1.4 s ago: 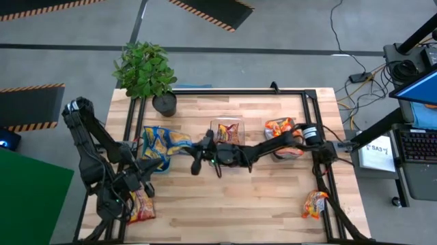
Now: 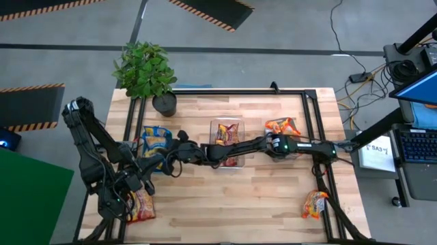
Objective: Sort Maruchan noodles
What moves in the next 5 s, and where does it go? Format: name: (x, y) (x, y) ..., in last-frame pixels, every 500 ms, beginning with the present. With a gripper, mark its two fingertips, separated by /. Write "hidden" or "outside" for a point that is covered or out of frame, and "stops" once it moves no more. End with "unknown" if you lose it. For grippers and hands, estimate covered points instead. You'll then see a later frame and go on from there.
robot's left gripper: (163, 158)/(163, 158) (163, 158)/(163, 158) (175, 148)/(175, 148) (173, 136)/(173, 136) (169, 135)/(169, 135) (162, 144)/(162, 144) (157, 149)/(157, 149) (155, 155)/(155, 155) (164, 160)/(164, 160) (139, 202)/(139, 202) (142, 202)/(142, 202)
robot's right gripper: (159, 148)/(160, 145) (162, 150)/(166, 141) (191, 158)/(195, 148) (220, 171)/(223, 160) (228, 168)/(232, 158) (229, 169)/(233, 159) (229, 169)/(233, 159) (229, 170)/(232, 159) (229, 170)/(232, 159) (229, 170)/(232, 160) (227, 174)/(231, 164)

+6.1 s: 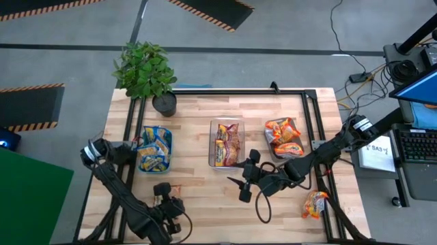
red noodle packet: (167, 200) (178, 198) (189, 196) (195, 194) (196, 193) (196, 192) (197, 192) (198, 191) stops
robot's left gripper: (182, 201)/(182, 201) (170, 198)/(170, 198) (199, 189)/(199, 189) (193, 195)/(193, 195) (184, 194)/(184, 194) (186, 190)/(186, 190) (188, 190)/(188, 190) (187, 190)/(187, 190) (183, 189)/(183, 189) (189, 191)/(189, 191) (191, 192)/(191, 192)
robot's right gripper: (227, 177)/(230, 166) (227, 177)/(230, 166) (227, 177)/(230, 166) (227, 188)/(229, 180) (236, 200)/(241, 195) (235, 202)/(241, 197) (234, 201)/(240, 196) (230, 192)/(237, 188) (219, 187)/(226, 182) (212, 192)/(219, 186) (199, 191)/(205, 184)

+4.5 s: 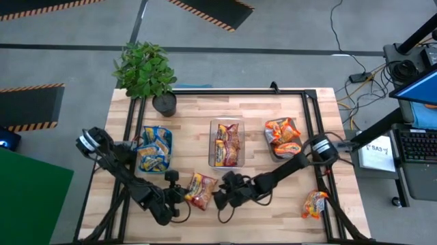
red noodle packet: (201, 191) (200, 190) (198, 189) (197, 189) (198, 182) (214, 155) (226, 148) stops
robot's left gripper: (189, 191)/(189, 191) (191, 192)/(191, 192) (191, 193)/(191, 193) (186, 189)/(186, 189) (180, 183)/(180, 183) stops
robot's right gripper: (212, 192)/(219, 186) (199, 191)/(205, 184) (199, 188)/(201, 185) (200, 187)/(200, 187) (199, 185)/(199, 185) (214, 156)/(214, 156) (225, 143)/(225, 143) (224, 148)/(227, 146) (231, 144)/(235, 141) (231, 139)/(231, 139) (233, 144)/(233, 143)

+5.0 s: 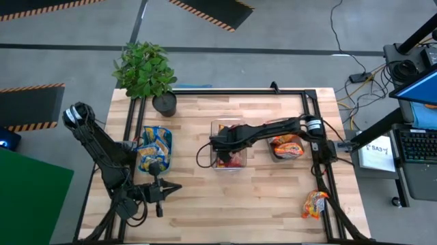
robot's right gripper: (233, 144)/(233, 143) (229, 167)/(229, 166) (270, 212)/(270, 212) (303, 208)/(305, 207) (304, 211)/(315, 209) (304, 208)/(317, 208) (309, 200)/(322, 200) (308, 199)/(319, 199) (310, 201)/(310, 201) (273, 182)/(274, 182) (272, 133)/(272, 133)

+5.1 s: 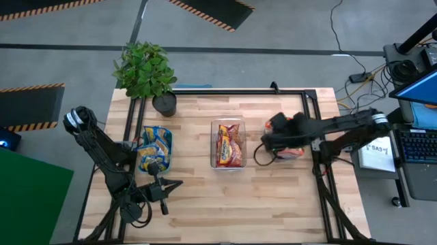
robot's left gripper: (182, 182)/(182, 182) (182, 182)/(182, 182) (182, 181)/(182, 181) (182, 181)/(182, 181) (182, 181)/(182, 181) (182, 181)/(182, 181) (184, 178)/(184, 178) (190, 179)/(190, 179) (193, 177)/(193, 177) (185, 153)/(185, 153) (169, 139)/(169, 139)
robot's right gripper: (276, 127)/(276, 127) (279, 128)/(280, 128) (277, 128)/(284, 125) (275, 121)/(278, 120) (282, 123)/(282, 123) (280, 125)/(280, 125) (262, 129)/(262, 129) (237, 154)/(237, 154) (226, 161)/(226, 161) (238, 150)/(238, 150) (259, 142)/(259, 142)

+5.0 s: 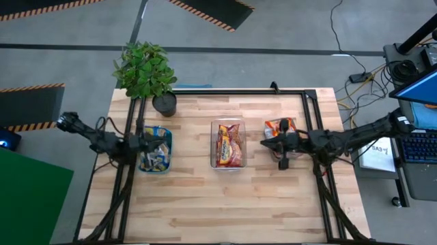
robot's right gripper: (259, 142)/(259, 142) (275, 138)/(275, 138) (284, 140)/(284, 140) (287, 143)/(287, 143) (280, 148)/(280, 148) stops

